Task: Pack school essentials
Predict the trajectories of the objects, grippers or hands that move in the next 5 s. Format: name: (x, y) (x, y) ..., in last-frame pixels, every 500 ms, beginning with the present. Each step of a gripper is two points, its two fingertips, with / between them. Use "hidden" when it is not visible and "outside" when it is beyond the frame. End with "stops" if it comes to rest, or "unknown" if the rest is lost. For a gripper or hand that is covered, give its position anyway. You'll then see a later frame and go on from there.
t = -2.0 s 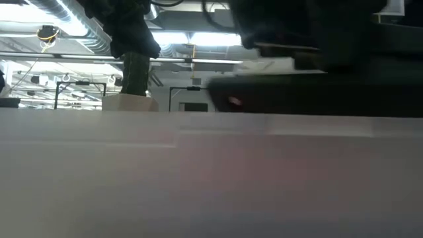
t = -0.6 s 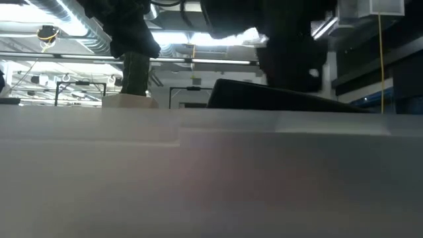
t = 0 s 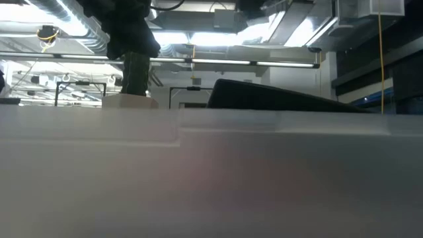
red-handled scissors: hidden hidden hidden hidden hidden hidden hidden hidden hidden (140, 49) (208, 52)
robot's left gripper: (156, 56)/(158, 51) (155, 56)/(157, 51) (93, 51)/(95, 43) outside outside outside outside outside outside (109, 58)/(109, 58) (174, 48)/(174, 47)
robot's right gripper: (241, 16)/(246, 20) (266, 23)/(274, 23) (286, 64)/(294, 67) (268, 63)/(275, 72) (269, 52)/(277, 64) (271, 50)/(278, 62) (271, 50)/(277, 62) (268, 47)/(275, 60) (268, 47)/(275, 60) outside/(281, 12) outside

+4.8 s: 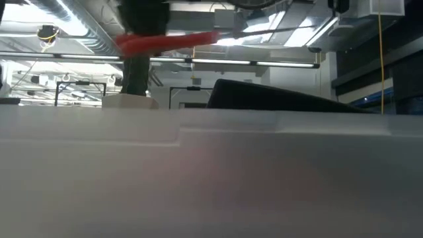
red-handled scissors: (202, 38) (218, 74) (215, 93) (211, 107) (221, 115) (221, 112) (218, 110) hidden hidden hidden hidden
robot's left gripper: (156, 53)/(156, 52) (160, 90)/(160, 90) (160, 107)/(160, 106) (149, 122)/(149, 121) (161, 127)/(162, 120) (167, 119)/(169, 105) (167, 114)/(171, 95) (166, 114)/(172, 95) (184, 36)/(189, 12) (168, 4)/outside (168, 8)/(170, 4)
robot's right gripper: outside outside outside outside outside outside outside outside outside outside/(292, 4) outside/(263, 8)

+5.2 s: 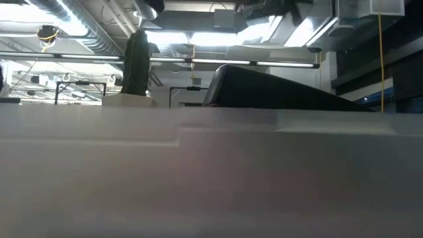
robot's left gripper: (159, 12)/(160, 10) (138, 25)/(138, 25) (129, 28)/(128, 28) (122, 21)/(122, 20) (108, 33)/(110, 31) (111, 35)/(112, 32) stops
robot's right gripper: (241, 7)/(248, 18) (213, 57)/(221, 67) (185, 76)/(191, 84) (209, 117)/(212, 119) (216, 132)/(215, 131) (230, 143)/(229, 142) (230, 147)/(228, 145) (232, 151)/(230, 149) (232, 150)/(232, 150) (247, 121)/(247, 121) (268, 45)/(267, 46)

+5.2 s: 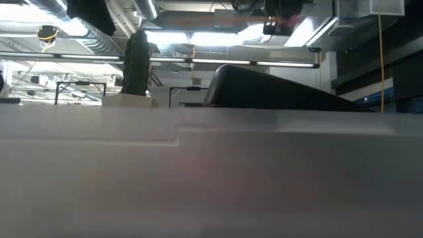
flat black rectangular case: (284, 97) (284, 97) (284, 97) (284, 97) (284, 97) (284, 97) (284, 97) (284, 97) (280, 97) (262, 97) (235, 97)
orange pencil with pink eraser: (237, 20) (265, 32) (281, 75) hidden (258, 109) hidden hidden hidden hidden hidden hidden
robot's right gripper: (281, 24)/(280, 27) (341, 27)/(340, 31) (353, 113)/(352, 116) (362, 135)/(359, 138) (366, 135)/(359, 140) (357, 129)/(343, 143) (355, 108)/(341, 127) (414, 129)/(408, 135) outside (383, 146)/(387, 153) (327, 134)/(336, 143)

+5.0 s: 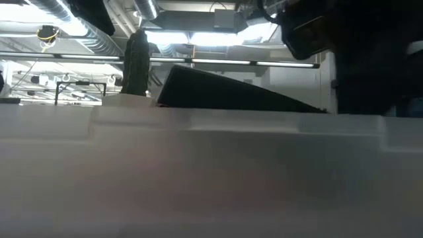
flat black rectangular case: (235, 97) (234, 97) (234, 97) (240, 95) (245, 93) stops
robot's left gripper: (112, 34)/(113, 32) (112, 34)/(113, 32) (112, 34)/(113, 32) (112, 34)/(113, 32) (112, 34)/(113, 32) (111, 34)/(112, 31) (122, 65)/(125, 62) (122, 85)/(131, 81) (131, 126)/(146, 124) (130, 147)/(147, 147) (132, 161)/(150, 160)
robot's right gripper: (327, 134)/(336, 143) (268, 98)/(279, 107) (281, 142)/(288, 145) (308, 146)/(312, 150) (273, 80)/(279, 90) (252, 60)/(259, 66) (283, 36)/(289, 41) (321, 14)/(326, 19) (338, 6)/(341, 12) stops

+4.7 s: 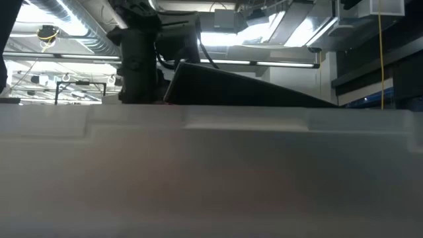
robot's left gripper: (138, 154)/(156, 153) (126, 162)/(144, 163) (126, 163)/(134, 163) (123, 144)/(124, 144) (122, 145)/(122, 145) (122, 144)/(130, 144) (129, 142)/(139, 142) (102, 142)/(112, 144) (179, 132)/(189, 130) (174, 58)/(181, 52) outside
robot's right gripper: (339, 5)/(342, 11) (339, 5)/(342, 11) (339, 5)/(342, 11) (339, 5)/(342, 11) (339, 5)/(342, 11) (339, 5)/(342, 11) (340, 5)/(342, 11) (341, 5)/(343, 10) (341, 5)/(343, 10) (328, 1)/(331, 8) (248, 27)/(252, 33)

